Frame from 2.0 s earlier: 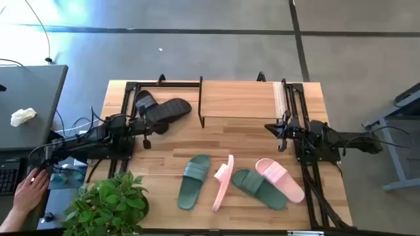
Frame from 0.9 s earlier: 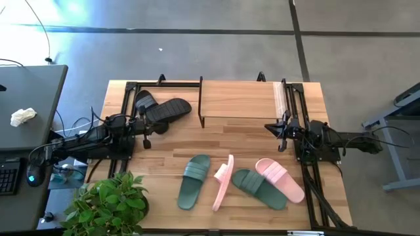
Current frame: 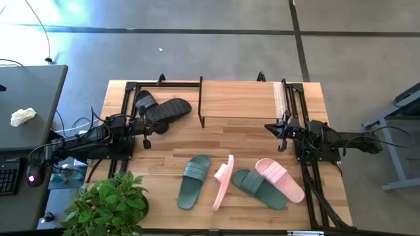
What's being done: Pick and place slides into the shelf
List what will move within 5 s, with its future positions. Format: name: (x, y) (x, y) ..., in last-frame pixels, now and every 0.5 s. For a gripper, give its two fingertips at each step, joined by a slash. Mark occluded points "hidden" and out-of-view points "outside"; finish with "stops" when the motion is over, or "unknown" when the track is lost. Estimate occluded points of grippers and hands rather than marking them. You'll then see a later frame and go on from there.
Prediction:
robot's left gripper: (166, 125)/(166, 125) (166, 126)/(166, 126) (145, 120)/(145, 120) (143, 112)/(143, 112) (179, 125)/(179, 125) (187, 128)/(187, 128) stops
robot's right gripper: (264, 126)/(264, 126) (264, 126)/(264, 126) (264, 126)/(264, 126) (274, 112)/(274, 112) (298, 111)/(298, 111) (279, 139)/(279, 139) (292, 172)/(292, 172) (297, 181)/(297, 181) (298, 186)/(298, 186) (292, 179)/(292, 178) (283, 179)/(284, 171)

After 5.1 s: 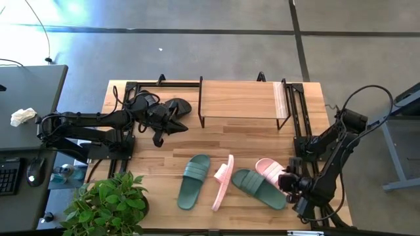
pink slide sandal: (280, 180) (279, 179) (276, 176) (275, 177) (272, 164) (268, 148) (264, 131) (263, 127) (262, 126) (262, 128) (264, 134)
robot's right gripper: (282, 179)/(283, 171) (278, 179)/(278, 171) (274, 174)/(274, 169) (275, 169)/(275, 169) (272, 160)/(272, 160) (262, 136)/(262, 136) (267, 124)/(267, 124) (266, 119)/(266, 119) (264, 120)/(265, 118) (264, 125)/(266, 121) (267, 128)/(270, 124)

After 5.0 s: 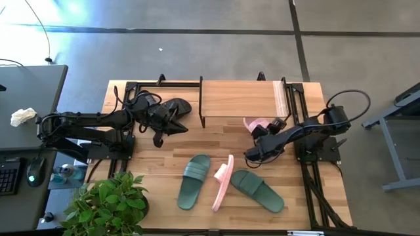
robot's right gripper: (267, 128)/(270, 124) (267, 139)/(270, 135) (281, 157)/(283, 153) (277, 160)/(278, 154) (275, 158)/(276, 152) (277, 157)/(279, 151) (279, 155)/(281, 149) (279, 154)/(280, 149) (272, 159)/(272, 159) (267, 162)/(267, 162) (263, 146)/(263, 146)

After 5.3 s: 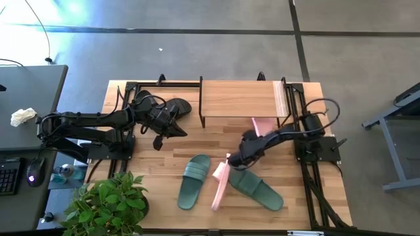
pink slide sandal: (264, 125) (266, 119) (268, 115) stops
robot's right gripper: (262, 139)/(262, 139) (266, 135)/(266, 135) (268, 132)/(268, 132) (267, 131)/(267, 131) (267, 131)/(268, 130) (266, 131)/(269, 130) (266, 132)/(269, 130) (264, 131)/(268, 130) (265, 131)/(270, 128) (261, 137)/(266, 133) (249, 164)/(255, 159)

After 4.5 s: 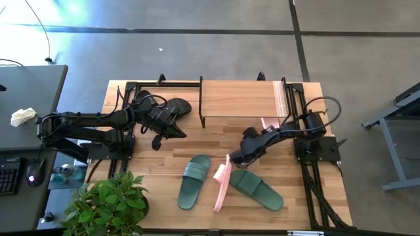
pink slide sandal: (223, 182) (223, 182) (223, 182) (223, 182) (223, 182) (223, 182) (224, 182) (221, 181) (219, 177) (231, 159) (210, 163)
robot's right gripper: (261, 137)/(266, 133) (249, 164)/(255, 159) (234, 188)/(241, 189) (224, 212)/(231, 212) (206, 214)/(213, 216) (220, 200)/(227, 201) (216, 204)/(223, 206) (218, 203)/(224, 204) (217, 201)/(219, 201) (232, 180)/(234, 180) (215, 183)/(216, 183)

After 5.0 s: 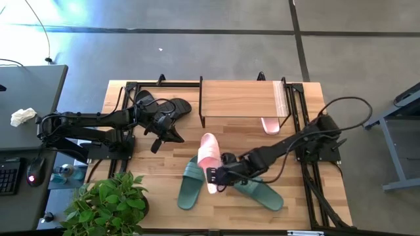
pink slide sandal: (210, 163) (228, 151) (237, 132) (237, 124) (240, 123) (242, 123) (243, 123) (245, 124) (244, 123) (243, 124) (241, 128)
robot's left gripper: (184, 143)/(184, 143) (184, 143)/(184, 143) (184, 143)/(184, 143) (184, 143)/(184, 143) (184, 143)/(184, 143) (184, 142)/(184, 142) (184, 142)/(184, 142) (179, 151)/(179, 151) (190, 158)/(190, 158) (215, 148)/(212, 152) (223, 146)/(220, 150)
robot's right gripper: (215, 183)/(216, 183) (224, 167)/(225, 168) (229, 146)/(229, 147) (227, 136)/(227, 137) (231, 133)/(232, 134) (232, 132)/(233, 133) (231, 133)/(231, 136) (232, 137)/(233, 142) (232, 137)/(232, 142) (228, 137)/(229, 142) (228, 144)/(229, 149)

